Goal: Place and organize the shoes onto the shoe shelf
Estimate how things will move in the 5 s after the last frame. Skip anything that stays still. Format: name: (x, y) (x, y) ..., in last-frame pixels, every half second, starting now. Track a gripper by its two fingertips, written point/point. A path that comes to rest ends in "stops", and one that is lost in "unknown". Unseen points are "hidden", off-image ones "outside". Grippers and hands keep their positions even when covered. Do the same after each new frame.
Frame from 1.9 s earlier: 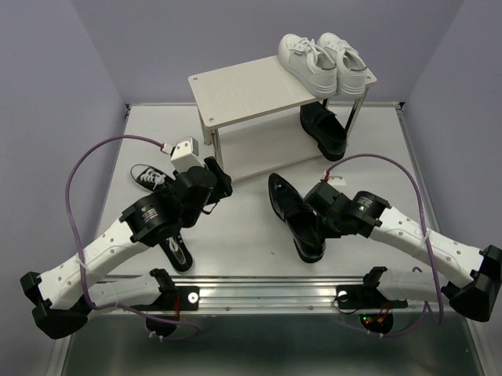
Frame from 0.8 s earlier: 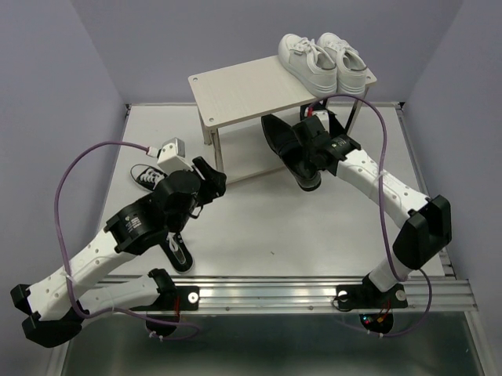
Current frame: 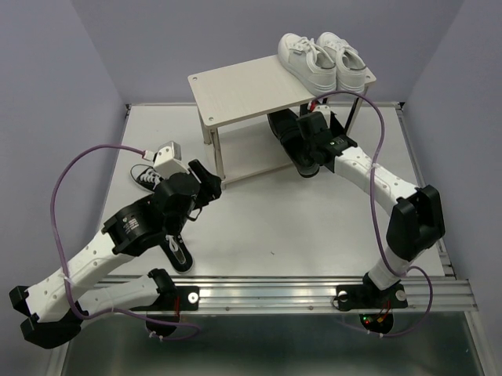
robot's right gripper: (315, 151)/(316, 151) (319, 149)/(319, 149) (314, 146)/(326, 146) (311, 146)/(326, 147) (316, 151)/(339, 157) (326, 158)/(344, 169) (323, 162)/(329, 167) (328, 160)/(328, 160) (328, 154)/(328, 154) (324, 150)/(324, 150) (316, 126)/(325, 142)

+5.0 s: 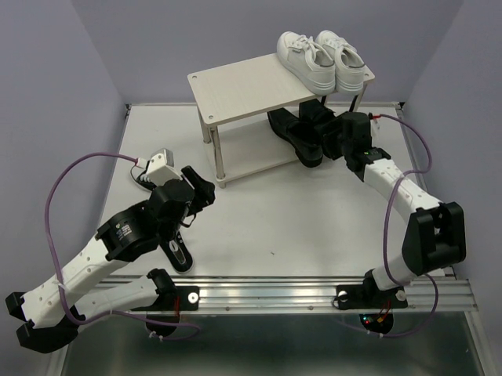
black sneaker with white laces: (161, 186) (161, 186) (161, 186) (161, 186) (165, 185) (180, 182) (193, 215) (239, 223) (265, 215) (275, 213) (276, 213)
robot's left gripper: (196, 191)/(212, 184) (188, 197)/(208, 186) (157, 204)/(173, 191) (158, 185)/(173, 173) (169, 190)/(169, 190) (178, 178)/(178, 178) (191, 226)/(191, 226) (234, 235)/(234, 235) (269, 217)/(269, 217) (288, 220)/(300, 218) (255, 203)/(268, 199)
robot's right gripper: (316, 126)/(325, 142) (320, 127)/(335, 143) (328, 161)/(348, 175) (328, 162)/(349, 175) (329, 164)/(350, 177) (331, 165)/(352, 177) (335, 165)/(358, 177) (339, 166)/(363, 178) (340, 172)/(365, 184) (334, 178)/(360, 186) (314, 198)/(336, 202)

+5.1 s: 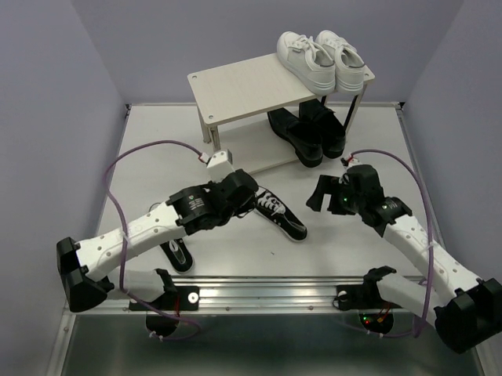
black sneaker with white laces: (276, 213) (276, 213) (276, 213) (276, 213) (278, 203) (282, 182) (273, 157) (266, 143) stops
robot's left gripper: (240, 201)/(253, 196) (202, 201)/(218, 193) (204, 201)/(220, 193) (203, 202)/(219, 193) (202, 201)/(217, 193) (200, 198)/(216, 190) (192, 202)/(207, 194) (184, 205)/(199, 196) stops
robot's right gripper: (305, 204)/(328, 206) (287, 226)/(307, 223) (291, 233)/(302, 231) (294, 232)/(299, 231) (299, 226)/(300, 226) (296, 201)/(297, 201) (282, 176)/(283, 176) (276, 160)/(277, 160) (279, 157)/(280, 157) (276, 157)/(277, 157) (266, 157)/(282, 155)

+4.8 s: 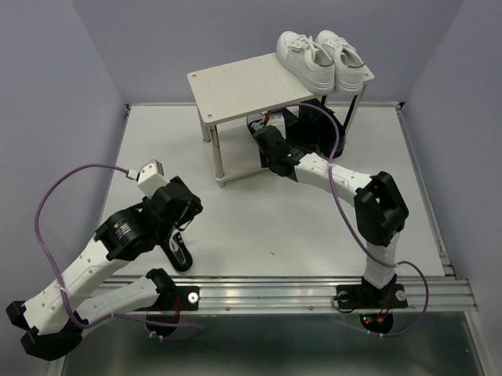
black sneaker with white laces: (170, 237) (170, 237) (170, 237) (170, 237) (170, 237) (170, 237) (170, 237) (170, 237) (171, 237) (221, 235) (246, 236)
robot's left gripper: (183, 208)/(199, 199) (184, 229)/(198, 221) (187, 243)/(203, 231) (185, 244)/(200, 230) (176, 232)/(193, 219) (173, 219)/(192, 206) (168, 172)/(189, 160) (162, 172)/(184, 160) (158, 176)/(180, 164) (157, 178)/(179, 165) (167, 177)/(189, 165)
robot's right gripper: (269, 156)/(281, 154) (268, 153)/(294, 152) (281, 160)/(309, 160) (288, 166)/(316, 167) (288, 169)/(315, 169) (251, 207)/(276, 202) (211, 240)/(234, 229) (179, 255)/(201, 241) (186, 250)/(186, 250) (243, 228)/(243, 228) (264, 243)/(277, 235)

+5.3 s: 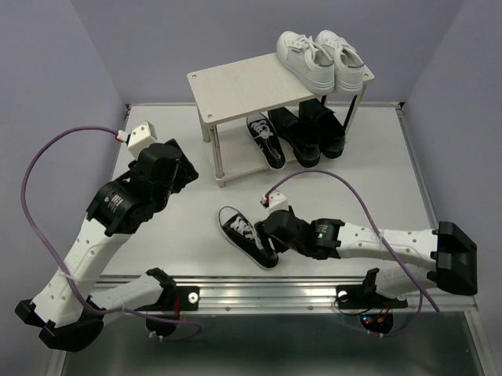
black sneaker with white laces: (248, 237) (248, 237) (249, 235) (263, 198) (258, 179) (250, 161) (243, 151) (237, 149) stops
robot's left gripper: (169, 176)/(191, 165) (171, 177)/(193, 167) (171, 177)/(194, 167) (171, 177)/(193, 167) (170, 178)/(193, 168) (167, 180)/(189, 170) (161, 186)/(183, 175) (160, 190)/(182, 178) (161, 190)/(183, 179) (162, 184)/(183, 172) (162, 177)/(182, 165)
robot's right gripper: (262, 243)/(280, 233) (257, 257)/(273, 244) (265, 249)/(265, 249) (274, 215)/(274, 215) (268, 197)/(268, 197) (257, 176)/(257, 176) (249, 165)/(249, 165) (244, 162)/(244, 162) (236, 160)/(248, 158) (244, 162)/(271, 158) (301, 189)/(330, 191)

